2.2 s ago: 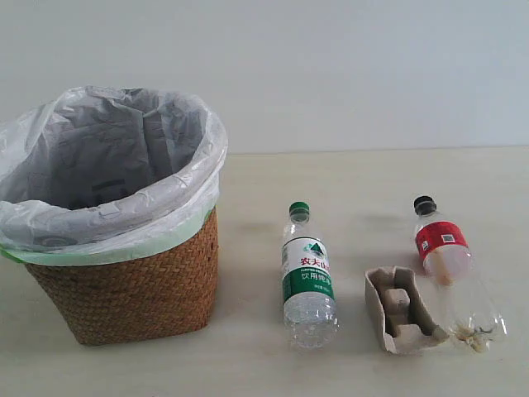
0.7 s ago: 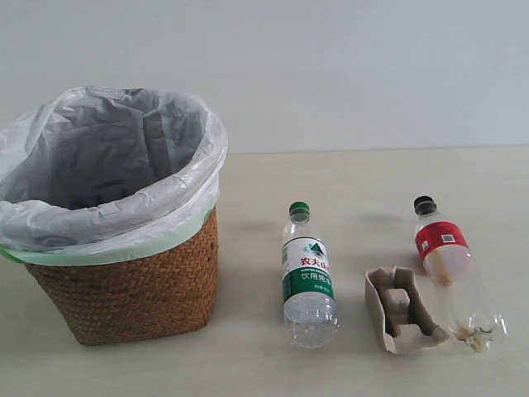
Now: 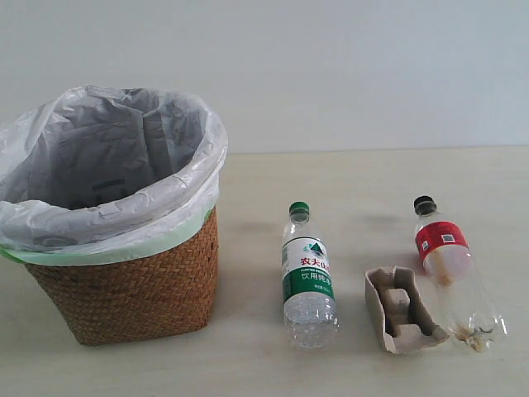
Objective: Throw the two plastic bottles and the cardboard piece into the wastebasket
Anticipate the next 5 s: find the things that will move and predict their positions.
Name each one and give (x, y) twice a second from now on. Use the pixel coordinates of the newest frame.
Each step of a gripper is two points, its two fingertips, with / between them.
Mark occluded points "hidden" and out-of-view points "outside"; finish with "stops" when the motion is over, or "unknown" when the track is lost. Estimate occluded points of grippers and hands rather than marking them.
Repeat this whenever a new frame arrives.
clear bottle with red label: (456, 276) (456, 276) (456, 276) (456, 276) (456, 276) (456, 276) (454, 274) (483, 214) (500, 143) (296, 62) (108, 154)
molded cardboard piece: (402, 312) (402, 312) (402, 312) (402, 312) (400, 308) (390, 299) (373, 336) (369, 346) stops
robot's right gripper: outside outside (453, 273)/outside (420, 282)/(500, 267) (418, 278)/(501, 272) (404, 290)/(484, 290) (418, 305)/(492, 303) (471, 280)/(509, 273) outside outside/(270, 20) outside/(235, 8)

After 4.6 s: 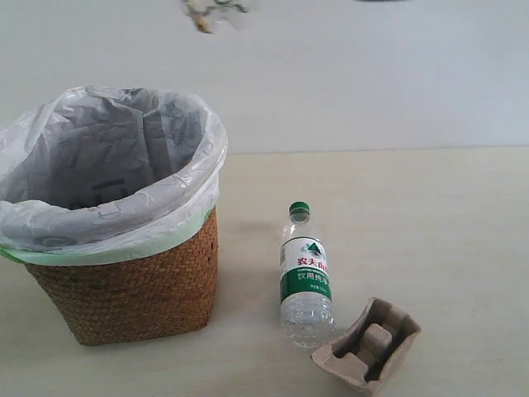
clear bottle with red label: (215, 8) (81, 190) (89, 207) (91, 212) (92, 215) (93, 217) (93, 217) (98, 213) (109, 207) stops
water bottle with green label: (306, 279) (306, 279) (306, 279) (346, 231) (395, 170) (439, 118) (369, 78) (86, 82) (56, 224) stops
robot's right gripper: outside outside/(242, 23) (284, 155)/(374, 155) (274, 274)/(347, 266) (292, 261)/(331, 254) (427, 91)/(481, 68) (353, 128)/(404, 118) outside/(232, 8) (242, 98)/(333, 107) (343, 260)/(441, 247) (349, 332)/(413, 339)

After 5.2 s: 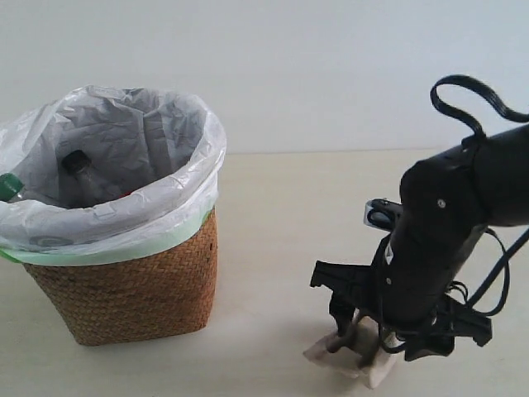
molded cardboard piece: (362, 343) (361, 337) (383, 278) (444, 151) (450, 114) (384, 135) hidden hidden hidden hidden hidden
robot's right gripper: (345, 340)/(407, 362) (330, 333)/(385, 358) (332, 311)/(358, 318) (399, 158)/(432, 155) (454, 105)/(491, 98) outside/(261, 3) (201, 15)/(296, 53) (313, 85)/(313, 85) (508, 27)/(508, 27) outside outside

